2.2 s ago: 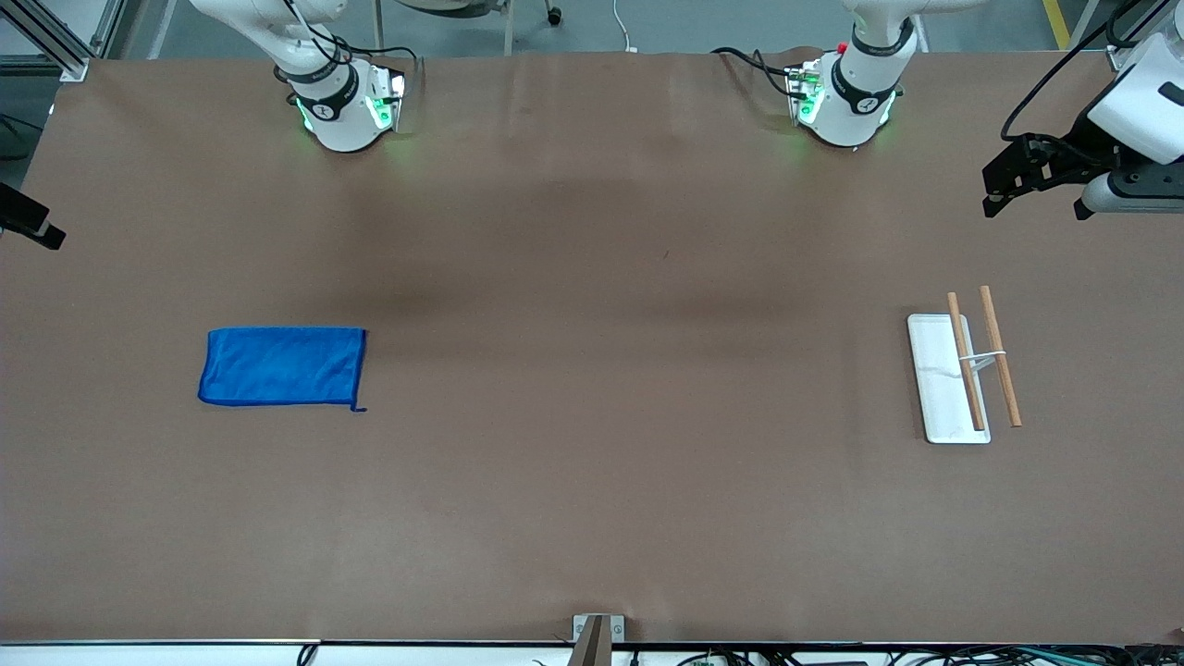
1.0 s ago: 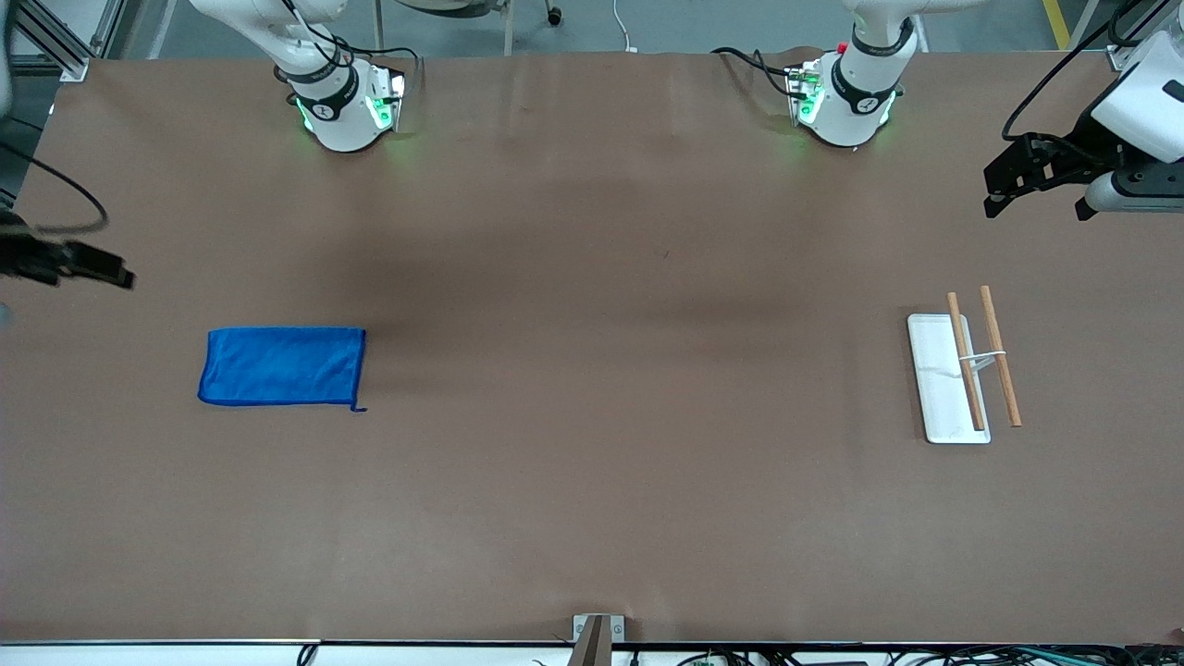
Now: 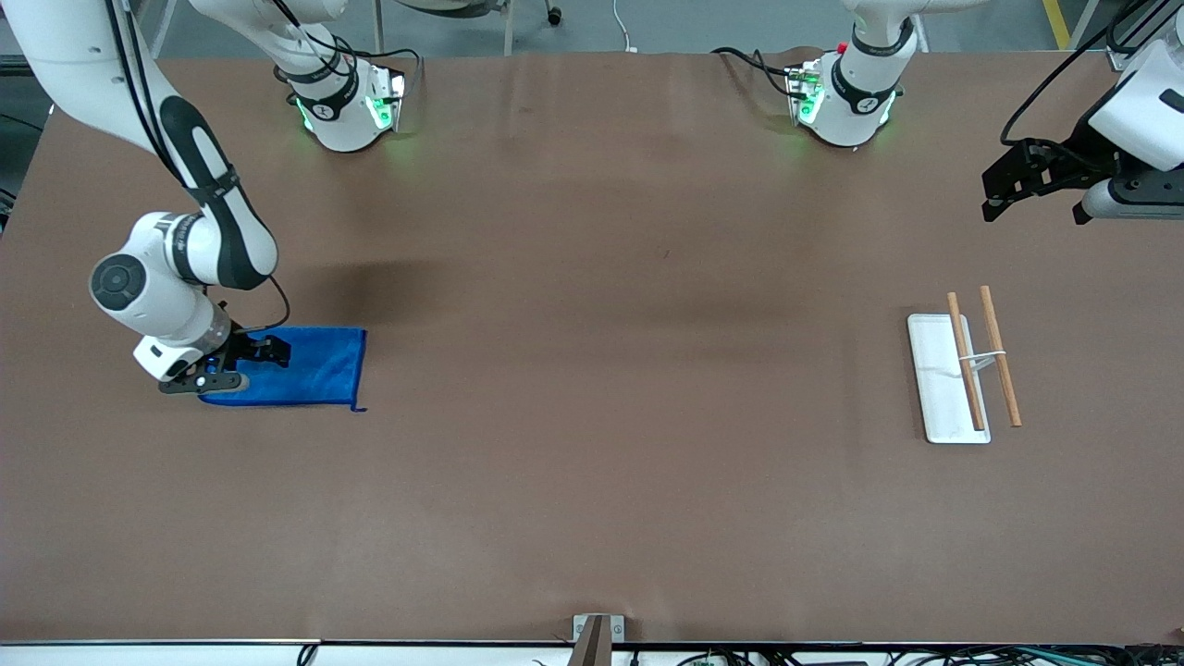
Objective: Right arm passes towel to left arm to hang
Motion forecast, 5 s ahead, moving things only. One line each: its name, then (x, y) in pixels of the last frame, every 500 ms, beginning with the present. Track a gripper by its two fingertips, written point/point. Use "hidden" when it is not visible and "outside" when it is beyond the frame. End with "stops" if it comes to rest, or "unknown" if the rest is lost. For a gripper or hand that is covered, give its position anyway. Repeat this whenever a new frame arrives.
blue towel: (283, 366) (283, 367) (293, 367) (357, 359) (421, 352) (496, 336) (597, 302) (629, 277) (662, 251) (676, 240) (682, 238)
robot's left gripper: (988, 216)/(1071, 219) (988, 216)/(1071, 219) (988, 216)/(1071, 219) (989, 216)/(1072, 219) (989, 216)/(1072, 219) (988, 218)/(1071, 221) (848, 292)/(916, 309) (710, 325)/(757, 341) (676, 292)/(703, 296) (733, 264)/(736, 265) (730, 267)/(714, 270)
robot's right gripper: (233, 366)/(281, 362) (251, 364)/(288, 360) (267, 364)/(271, 364) (259, 356)/(262, 355) (336, 346)/(339, 346) (494, 327)/(497, 326) (594, 285)/(596, 284) (655, 242)/(657, 242) (674, 229)/(676, 228) stops

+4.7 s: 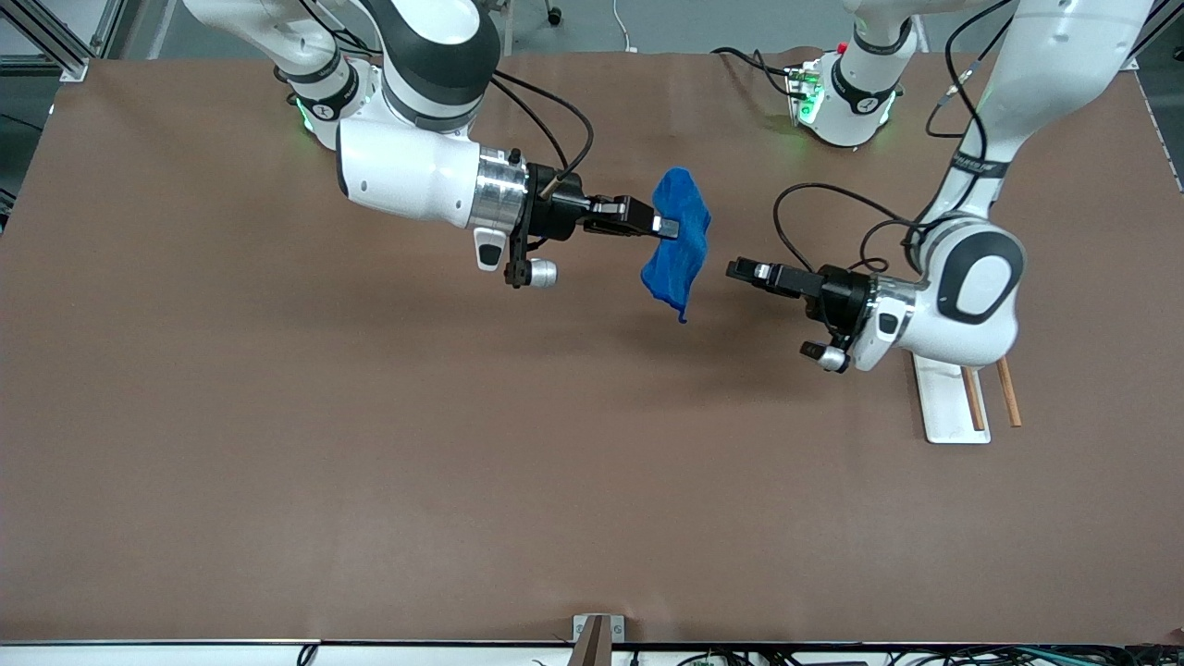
blue towel: (677, 240) (686, 235) (692, 229) (694, 228) (699, 229) (705, 231) (714, 237) (763, 305) (840, 351) (919, 359) (990, 366)
robot's left gripper: (735, 264)/(726, 267) (724, 264)/(706, 269) (714, 252)/(696, 258) (718, 244)/(699, 250) (729, 239)/(712, 244) (743, 239)/(729, 243) (742, 247)/(741, 247) (764, 279)/(764, 279) (871, 320)/(871, 320) (974, 344)/(975, 344) (1037, 343)/(1038, 343)
robot's right gripper: (676, 230)/(678, 229) (684, 223)/(686, 222) (691, 216)/(692, 216) (692, 215)/(694, 214) (693, 214)/(694, 214) (693, 214)/(694, 214) (693, 214)/(694, 214) (637, 256)/(659, 253) (446, 328)/(487, 326) (234, 360)/(287, 370) (74, 309)/(137, 315)

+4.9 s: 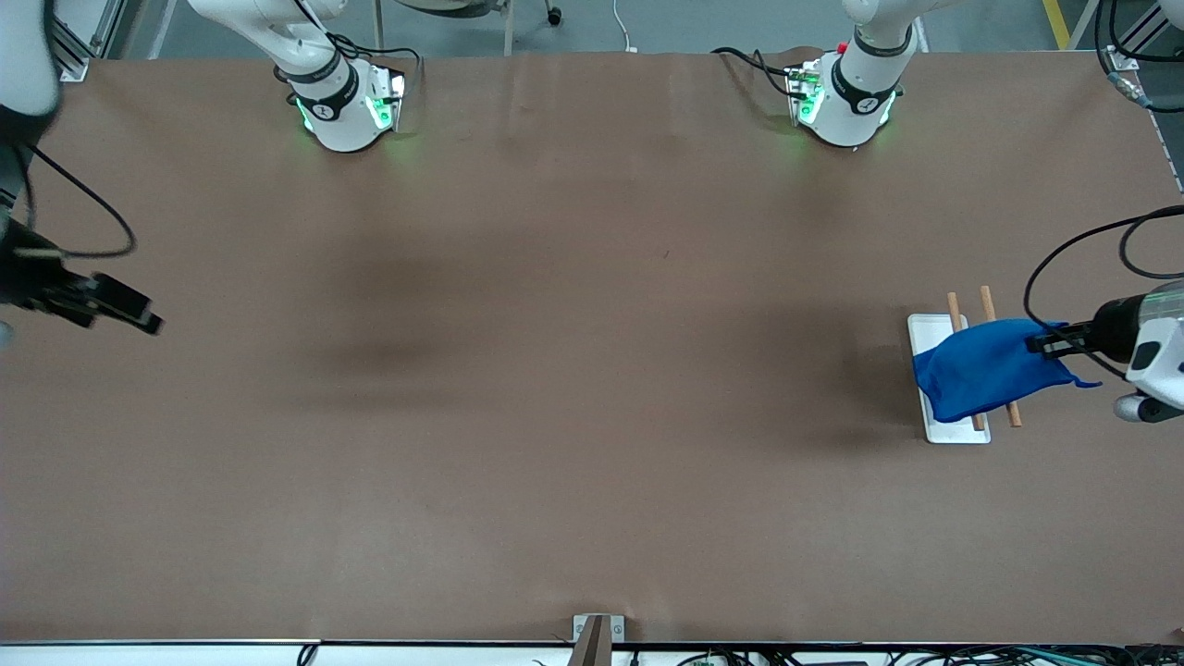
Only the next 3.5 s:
robot's left gripper: (1029, 345)/(1030, 344) (1089, 331)/(1091, 331) (1093, 333)/(1095, 333) (1090, 342)/(1112, 338) (1099, 350)/(1147, 345) (1057, 339)/(1111, 324) (1015, 284)/(1079, 268) (993, 250)/(1069, 242)
robot's right gripper: (93, 319)/(154, 326) outside/(61, 239) outside/(65, 247) outside/(53, 250) stops

